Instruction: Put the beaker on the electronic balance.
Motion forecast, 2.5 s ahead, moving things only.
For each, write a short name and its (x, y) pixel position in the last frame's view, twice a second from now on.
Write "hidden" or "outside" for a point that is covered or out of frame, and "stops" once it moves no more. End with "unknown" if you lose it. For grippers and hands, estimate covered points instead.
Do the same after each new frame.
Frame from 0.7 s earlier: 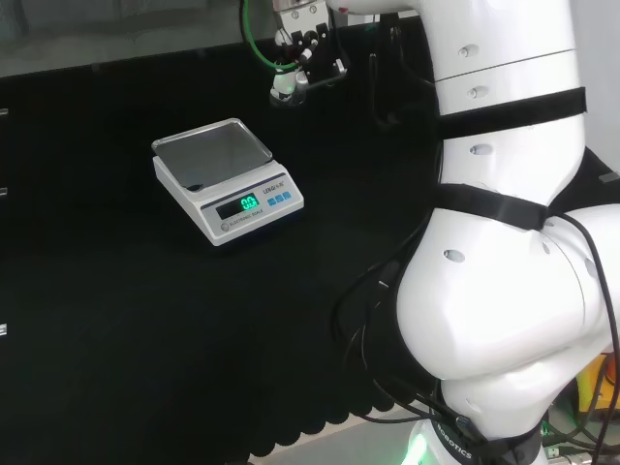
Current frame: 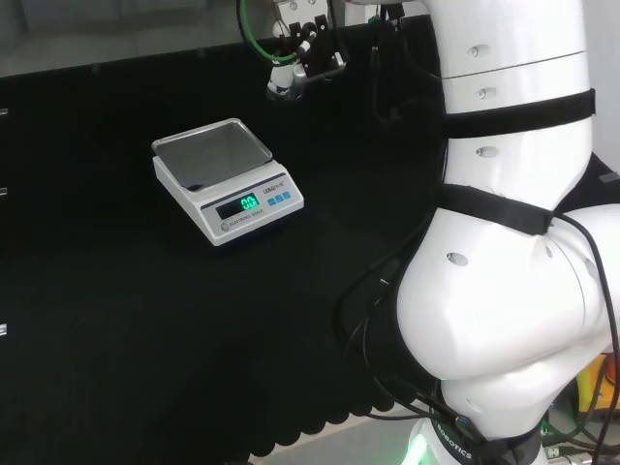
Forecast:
small glass beaker: (287, 88) (270, 95) (253, 104) (237, 116) (230, 129) (225, 142)
robot's hand: (291, 84) (277, 93) (255, 99) (238, 111) (232, 127) (226, 137)

